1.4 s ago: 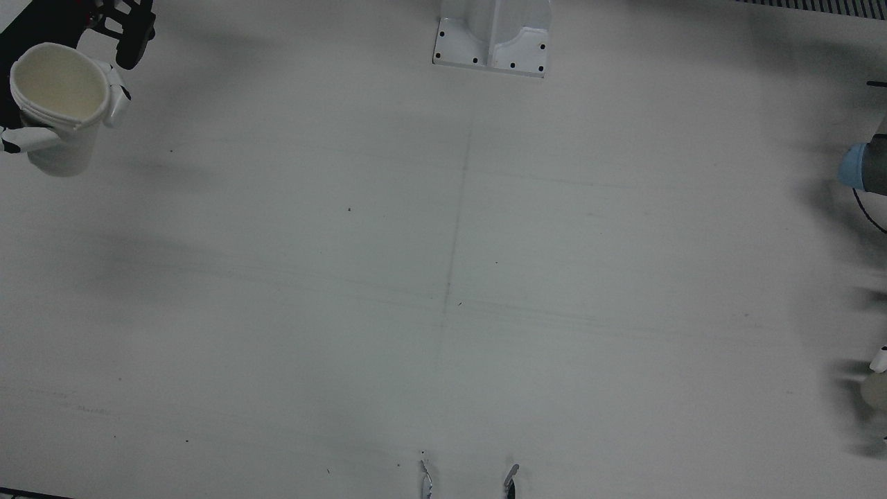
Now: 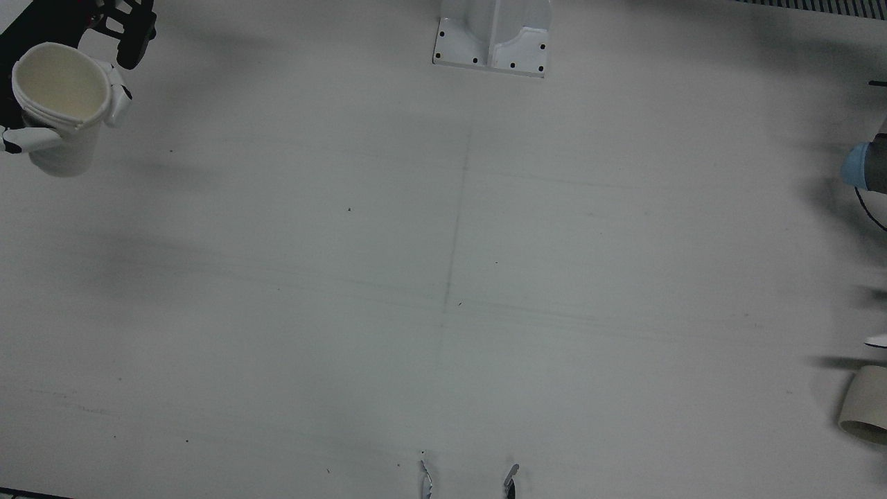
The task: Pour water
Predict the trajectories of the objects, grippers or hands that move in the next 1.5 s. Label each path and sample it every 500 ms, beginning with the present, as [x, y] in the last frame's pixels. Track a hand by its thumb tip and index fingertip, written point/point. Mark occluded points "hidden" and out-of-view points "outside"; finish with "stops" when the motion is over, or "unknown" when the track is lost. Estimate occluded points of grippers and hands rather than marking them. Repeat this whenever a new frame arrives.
white cup: [62, 107] [60, 104] [69, 155] [76, 200]
beige cup: [869, 403] [868, 409] [859, 406] [851, 402]
left robot hand: [111, 123]/[60, 137] [110, 121]/[57, 135] [117, 170]/[68, 189] [123, 212]/[78, 236]
right robot hand: [866, 341]/[886, 423] [869, 345]/[886, 426] [873, 335]/[886, 416] [877, 326]/[886, 408]

